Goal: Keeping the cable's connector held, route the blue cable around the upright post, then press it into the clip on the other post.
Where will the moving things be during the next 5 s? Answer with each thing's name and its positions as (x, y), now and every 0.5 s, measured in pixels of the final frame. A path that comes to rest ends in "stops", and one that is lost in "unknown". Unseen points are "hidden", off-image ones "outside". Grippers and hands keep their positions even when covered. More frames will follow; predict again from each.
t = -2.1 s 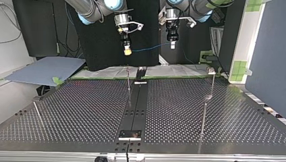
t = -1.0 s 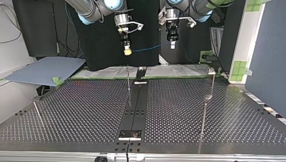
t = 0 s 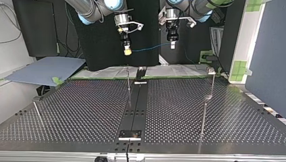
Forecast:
blue cable: (167, 44) (167, 44) (167, 44) (167, 44) (168, 44) (169, 45) (171, 54) (176, 67) (184, 77) (192, 87) (201, 97)
robot's left gripper: (172, 47) (172, 47) (172, 47) (174, 47) (178, 45) (178, 45) (179, 55) (185, 67) (197, 79) (212, 90) (233, 106)
robot's right gripper: (128, 52) (128, 52) (128, 52) (127, 52) (127, 54) (130, 54) (138, 63) (142, 76) (142, 86) (145, 92) (146, 99)

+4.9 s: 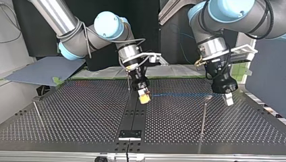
blue cable: (200, 94) (205, 105) (207, 119) (205, 121) (196, 117) (193, 113) (190, 109) (188, 106) (187, 102) (186, 100) (185, 98)
robot's left gripper: (229, 102) (237, 118) (243, 130) (238, 130) (217, 121) (212, 116) (207, 114) (206, 113) stops
robot's right gripper: (145, 97) (147, 105) (146, 117) (144, 113) (143, 108) (143, 98) (141, 85) (141, 76) (141, 69) (139, 64) (133, 57)

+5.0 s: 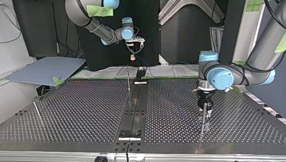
blue cable: (185, 98) (184, 97) (183, 96) (182, 96) (181, 95) (179, 93) (179, 93) (180, 94) (180, 94) stops
robot's left gripper: (205, 113) (204, 112) (204, 112) (205, 110) (205, 109) (206, 108) (206, 108) (206, 108) (206, 108) (208, 106) (213, 104)
robot's right gripper: (133, 57) (131, 54) (126, 55) (122, 58) (117, 59) (114, 50) (116, 54) (117, 59) stops

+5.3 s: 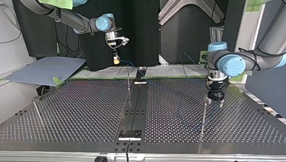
robot's left gripper: (216, 104) (215, 103) (211, 97) (215, 93) (227, 89) (243, 95) (231, 102) (222, 102) (214, 93) (209, 98) (210, 99)

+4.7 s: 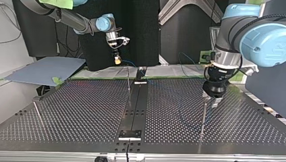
robot's left gripper: (210, 100) (211, 99) (214, 98) (218, 97) (209, 97) (190, 106) (175, 107) (174, 111) (175, 111) (181, 112) (180, 108)

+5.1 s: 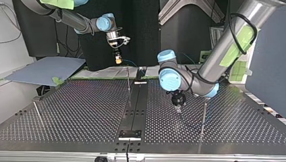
robot's left gripper: (180, 107) (181, 104) (180, 99) (176, 93) (171, 91) (167, 88) (160, 85) (151, 75) (145, 69) (138, 65) (138, 67)

